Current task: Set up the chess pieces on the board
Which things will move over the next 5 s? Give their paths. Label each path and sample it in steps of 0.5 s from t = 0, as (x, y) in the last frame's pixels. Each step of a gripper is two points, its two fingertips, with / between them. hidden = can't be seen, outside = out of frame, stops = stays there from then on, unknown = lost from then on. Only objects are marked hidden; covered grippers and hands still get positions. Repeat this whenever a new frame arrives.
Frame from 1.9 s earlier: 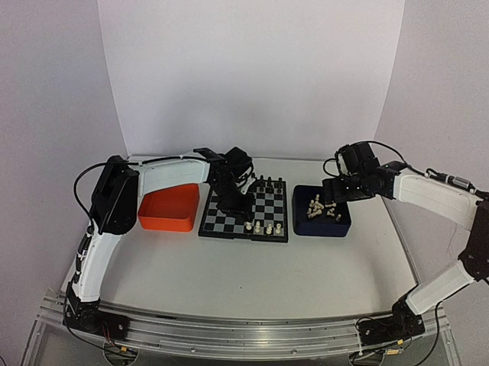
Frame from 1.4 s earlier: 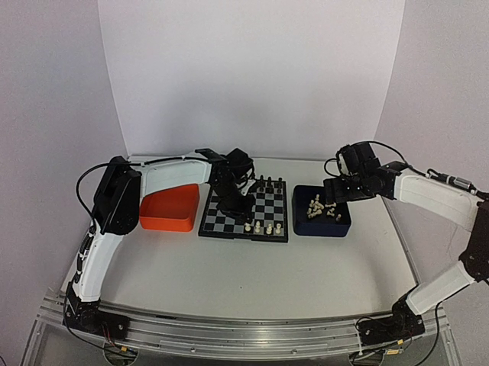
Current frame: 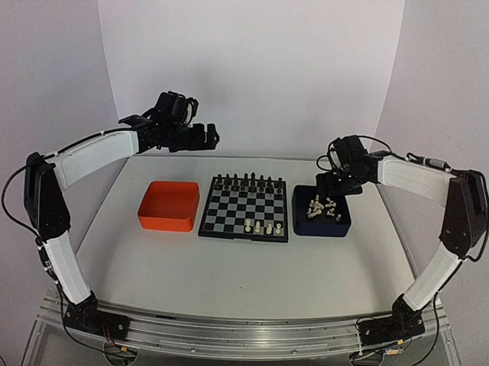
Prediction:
white pawn: (312, 215) (312, 215) (312, 215) (312, 215) (312, 215) (312, 215) (314, 216) (315, 217) (318, 213) (314, 195) (299, 175)
robot's left gripper: (190, 143)/(219, 140) (174, 131)/(198, 124) (180, 127)/(204, 121) (185, 130)/(207, 125) (184, 130)/(207, 125) (182, 130)/(204, 125) (180, 133)/(202, 128) (180, 135)/(202, 130) (177, 135)/(199, 130) (186, 143)/(205, 139) (259, 162)/(276, 169)
robot's right gripper: (318, 190)/(343, 188) (321, 196)/(342, 199) (312, 209)/(325, 215) (315, 209)/(324, 215) (313, 209)/(322, 214) (312, 211)/(321, 216) (314, 213)/(320, 216) (316, 214)/(319, 216) (319, 211)/(321, 212) (323, 197)/(325, 198) (299, 167)/(301, 169)

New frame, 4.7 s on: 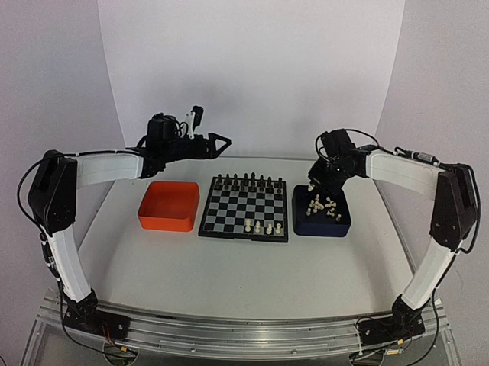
white pawn: (311, 188) (293, 169) (292, 171) (292, 172) (292, 173) (293, 174) (293, 175) (289, 176) hidden (226, 203) (228, 217)
robot's left gripper: (211, 143)/(229, 143) (264, 169)/(281, 177) (277, 169)/(290, 175) (283, 171)/(293, 176) (286, 173)/(293, 176) (291, 173)/(295, 175) (291, 176)/(293, 177) (275, 181)/(278, 182) (226, 173)/(229, 173) (221, 200)/(224, 200) (225, 216)/(229, 216)
robot's right gripper: (312, 183)/(314, 185) (296, 165)/(298, 167) (293, 167)/(295, 170) (292, 168)/(293, 170) (292, 170)/(294, 172) (294, 169)/(295, 171) (293, 170)/(295, 174) (291, 166)/(307, 185) (315, 178)/(336, 191) (317, 189)/(339, 199) (320, 193)/(342, 203)

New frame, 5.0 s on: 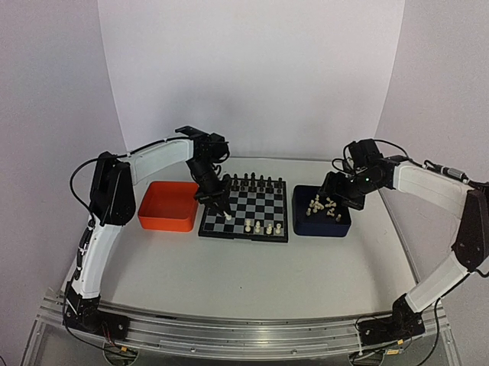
white pawn: (228, 217) (232, 217) (234, 222) (236, 225) (237, 224) stops
robot's left gripper: (225, 215)/(229, 214) (229, 216)/(233, 215) (234, 223)/(238, 222) (234, 225)/(238, 224) (235, 225)/(238, 224) (234, 225)/(240, 224) (236, 223)/(240, 221) (236, 221)/(240, 220) (235, 221)/(241, 220) (232, 219)/(242, 217) (205, 145)/(235, 139)

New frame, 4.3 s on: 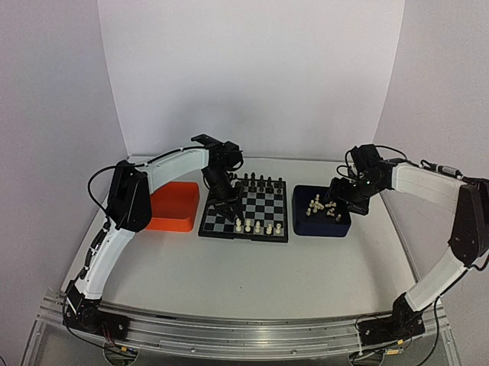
robot's left gripper: (234, 222)/(242, 220) (220, 186)/(248, 180) (178, 135)/(210, 130) (161, 144)/(187, 136) (156, 134)/(181, 124) (158, 131)/(182, 122) (160, 135)/(184, 126) (163, 135)/(187, 126) (166, 135)/(189, 127) (170, 141)/(193, 134) (169, 134)/(192, 128)
robot's right gripper: (326, 199)/(348, 209) (325, 199)/(348, 209) (327, 196)/(351, 202) (321, 193)/(344, 196) (316, 192)/(339, 194) (315, 195)/(337, 197) (314, 196)/(334, 194) (319, 201)/(333, 193) (325, 202)/(332, 192) (325, 206)/(329, 196) (326, 207)/(328, 199)

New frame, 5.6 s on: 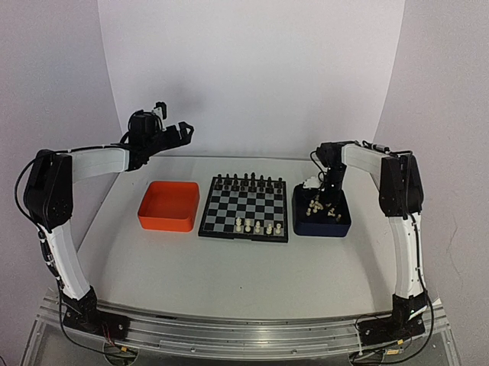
white pawn: (332, 204) (334, 205) (335, 206) (337, 206) (339, 207) (335, 197) (329, 195) (321, 189) (312, 180) (308, 179) (308, 182)
tall white chess piece: (329, 205) (329, 205) (331, 206) hidden hidden (329, 195) (325, 197) (316, 189) (305, 178) (301, 178) (301, 181)
robot's left gripper: (169, 136)/(192, 129) (169, 136)/(192, 130) (169, 136)/(192, 130) (169, 137)/(192, 131) (169, 138)/(192, 131) (171, 135)/(193, 129) (178, 135)/(199, 130) (217, 139)/(229, 136) (274, 175)/(278, 176) (295, 182)/(293, 181) (301, 189)/(298, 188)
robot's right gripper: (327, 209)/(328, 201) (328, 209)/(329, 204) (328, 208)/(329, 204) (331, 208)/(331, 204) (333, 207)/(334, 206) (329, 198)/(329, 197) (323, 192)/(323, 190) (321, 188)/(322, 187) (311, 166)/(312, 166) (307, 171)/(308, 171) (307, 174)/(307, 173)

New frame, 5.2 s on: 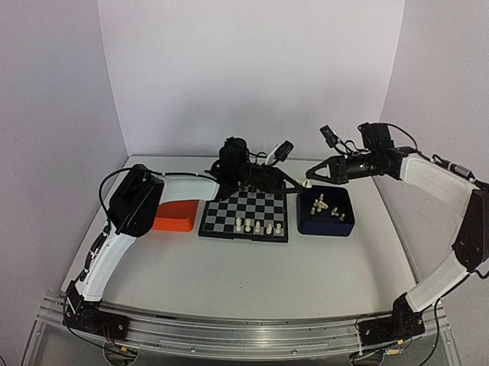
white pawn: (308, 184) (309, 185) (307, 186) (306, 188) (320, 190) (344, 191) (349, 193) (348, 195) (344, 195) (332, 193) (323, 188)
tall white chess piece: (302, 183) (303, 184) (301, 185) (301, 187) (303, 188) (309, 188) (319, 202) (319, 219) stops
robot's left gripper: (301, 189)/(299, 188) (300, 188)/(299, 187) (300, 188)/(299, 187) (300, 186)/(299, 186) (301, 183)/(301, 183) (308, 186)/(310, 186) (318, 200)/(321, 202) (313, 198)/(320, 202) (310, 190)/(326, 198) (309, 186)/(319, 198) (312, 190)/(317, 197)
robot's right gripper: (307, 175)/(307, 175) (307, 176)/(307, 176) (307, 177)/(307, 176) (304, 181)/(304, 181) (316, 181)/(317, 181) (344, 181)/(346, 181) (347, 184)/(348, 184) (348, 186)/(349, 185) (340, 188)/(341, 188) (328, 185)/(329, 185) (320, 177)/(320, 177)

